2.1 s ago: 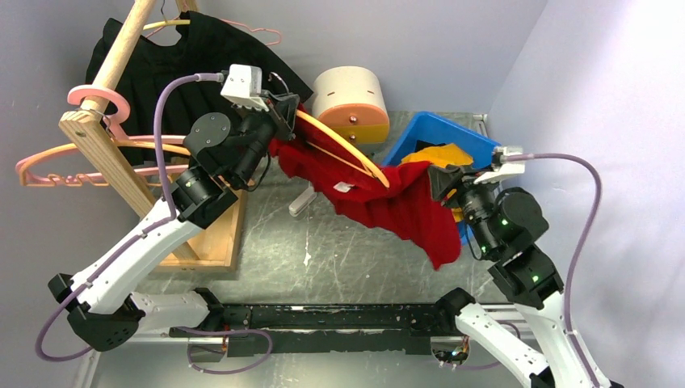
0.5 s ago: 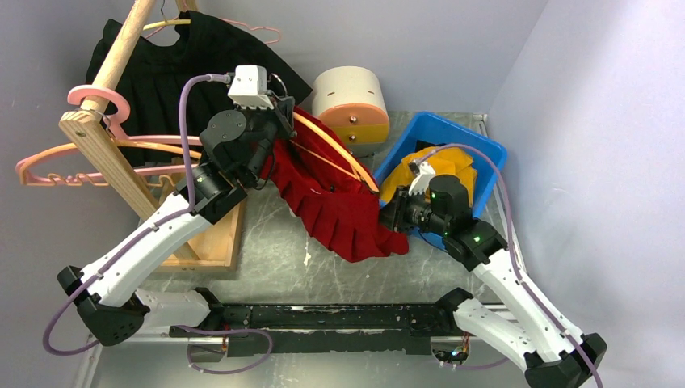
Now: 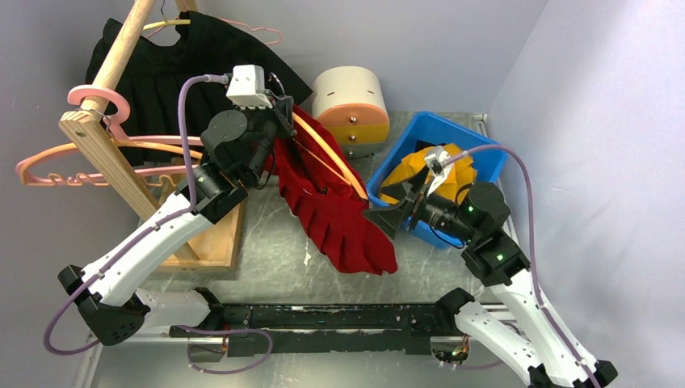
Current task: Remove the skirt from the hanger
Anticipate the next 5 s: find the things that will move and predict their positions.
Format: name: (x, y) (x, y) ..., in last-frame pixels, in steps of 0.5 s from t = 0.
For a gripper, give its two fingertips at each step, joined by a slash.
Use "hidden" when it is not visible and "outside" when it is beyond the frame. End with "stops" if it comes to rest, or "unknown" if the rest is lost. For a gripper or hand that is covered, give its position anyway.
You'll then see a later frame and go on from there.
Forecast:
red pleated skirt: (333, 197) (330, 199) (330, 204) (331, 204) (333, 197) (331, 194) (326, 194) (326, 195) (328, 196) (334, 206) (332, 216)
orange plastic hanger: (314, 147) (315, 146) (315, 152) (315, 149) (312, 140) (308, 142) (305, 150) (305, 155) (310, 157) (314, 163) (329, 171)
robot's left gripper: (289, 97)/(290, 97) (287, 100)/(288, 100) (286, 113)/(287, 113) (284, 107)/(285, 107) (287, 99)/(288, 98) (278, 97)/(279, 97) (282, 101)/(282, 100) (286, 101)/(286, 101) (299, 111)/(300, 111) (314, 121)/(315, 121) (317, 125)/(318, 126)
robot's right gripper: (363, 210)/(380, 188) (359, 201)/(359, 201) (362, 205)/(362, 205) (350, 193)/(350, 193) (350, 194)/(356, 189) (348, 205)/(365, 182) (336, 203)/(341, 189) (329, 216)/(331, 208) (344, 207)/(361, 187) (332, 176)/(361, 158) (361, 188)/(388, 173)

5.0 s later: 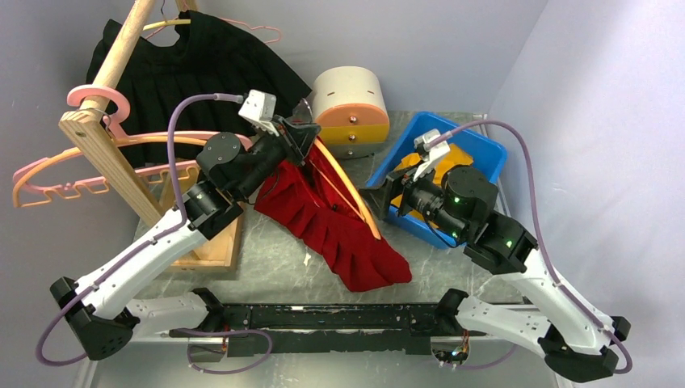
red pleated skirt: (332, 217) (332, 207) (331, 198) (328, 194) (325, 196) stops
orange plastic hanger: (329, 171) (320, 156) (314, 149) stops
robot's left gripper: (318, 126)/(318, 126) (290, 116)/(290, 116) (286, 118)/(287, 117) (276, 122)/(276, 122) (280, 129)/(281, 129) (278, 128)/(278, 128) (279, 128)/(280, 128) (280, 129)/(281, 129) stops
robot's right gripper: (361, 188)/(388, 173) (381, 192)/(408, 177) (372, 171)/(395, 158) (379, 154)/(405, 143) (383, 116)/(407, 121) (391, 118)/(407, 122) (388, 117)/(406, 119) (385, 114)/(398, 115) (386, 118)/(396, 120) (394, 123)/(405, 125) (384, 114)/(396, 118)

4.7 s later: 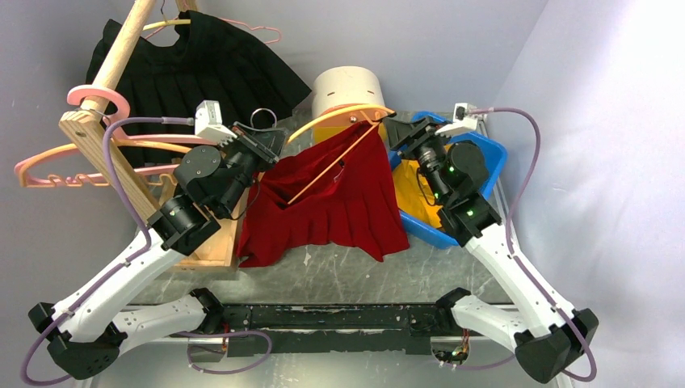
red pleated skirt: (325, 198) (324, 199) (323, 200) (318, 213) (311, 232) (307, 235) (306, 230) (304, 227) (302, 225) (300, 224) (304, 219)
orange plastic hanger: (314, 150) (315, 150) (316, 149) (319, 158) (323, 171) (323, 172) (322, 167) (321, 164) (320, 166) (321, 170) (338, 174)
robot's left gripper: (285, 129)/(285, 129) (286, 129)/(286, 129) (288, 129)/(288, 129) (295, 130)/(295, 130) (308, 148)/(308, 148) (307, 141)/(307, 141) (303, 128)/(303, 128) (287, 112)/(287, 112) (296, 120)/(296, 120) (302, 124)/(302, 124) (335, 123)/(336, 124)
robot's right gripper: (387, 118)/(399, 121) (388, 111)/(399, 116) (381, 109)/(393, 114) (380, 110)/(383, 112) (385, 157)/(385, 157) (384, 151)/(384, 151) (387, 149)/(387, 149) (395, 135)/(395, 135) (396, 163)/(422, 171) (381, 148)/(407, 138) (352, 166)/(370, 137)

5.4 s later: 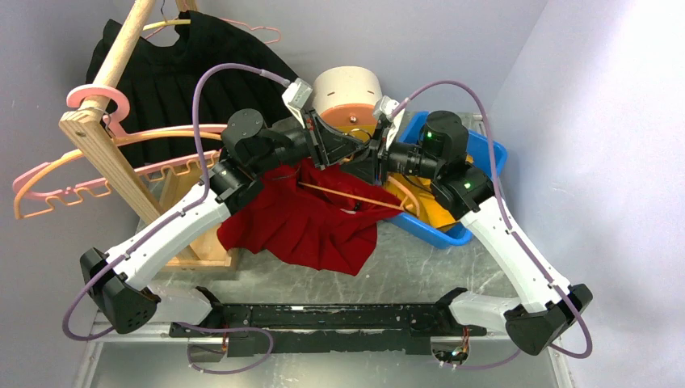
red pleated skirt: (307, 214) (322, 210) (339, 208) (346, 209) (349, 213) (348, 210) (344, 203) (345, 193) (348, 181) (352, 169) (355, 158)
orange plastic hanger: (352, 178) (370, 186) (384, 190) (392, 197) (397, 205) (394, 203) (385, 193) (380, 181) (377, 166) (378, 151) (383, 138)
robot's left gripper: (362, 143)/(362, 143) (334, 121)/(358, 133) (327, 147)/(345, 152) (327, 142)/(328, 142) (329, 150)/(330, 150) (335, 153)/(336, 153) (338, 141)/(339, 141) (361, 142)/(362, 142) (374, 152)/(375, 152) (349, 146)/(372, 164) (369, 205)/(385, 225)
robot's right gripper: (340, 166)/(342, 160) (368, 166)/(369, 165) (377, 165)/(378, 164) (389, 181)/(391, 179) (398, 189)/(399, 188) (408, 194)/(410, 193) (382, 171)/(384, 170) (372, 162)/(373, 162) (368, 128)/(370, 128) (384, 109)/(386, 109) (384, 97)/(386, 97)

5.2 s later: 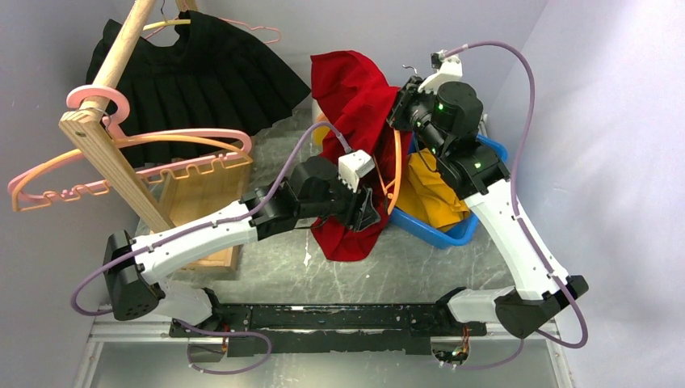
red pleated skirt: (356, 152) (357, 150) (356, 148) (353, 147) (350, 145) (349, 146) (350, 154) (350, 155) (351, 144) (349, 136) (350, 136)
robot's left gripper: (367, 207)/(379, 219) (370, 222)/(371, 223) (367, 225)/(375, 233) (367, 201)/(379, 215) (378, 194)/(388, 207) (387, 196)/(392, 206) (392, 206)/(392, 206) (396, 214)/(397, 215) (378, 212)/(384, 225) (381, 196)/(387, 206) (388, 193)/(393, 202)

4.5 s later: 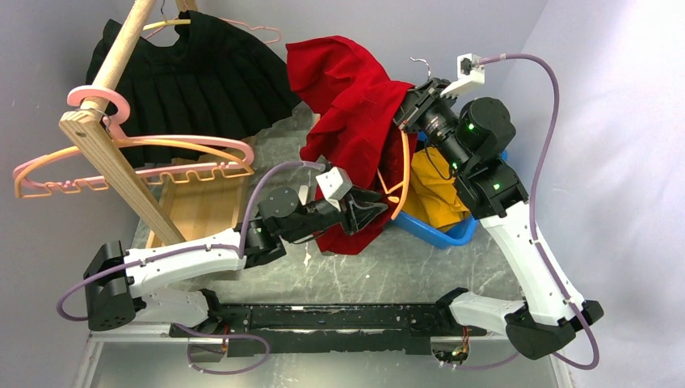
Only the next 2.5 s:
red pleated skirt: (349, 136) (350, 136) (351, 136) (350, 133) (342, 131) (335, 134)
robot's left gripper: (381, 196)/(387, 205) (388, 192)/(393, 202) (393, 190)/(397, 198) (396, 194)/(397, 195) (399, 204)/(399, 205) (398, 202)/(398, 203)
robot's right gripper: (385, 90)/(387, 90) (383, 91)/(385, 91) (384, 91)/(386, 91) (384, 91)/(385, 91) (377, 95)/(379, 94) (371, 101)/(372, 100)

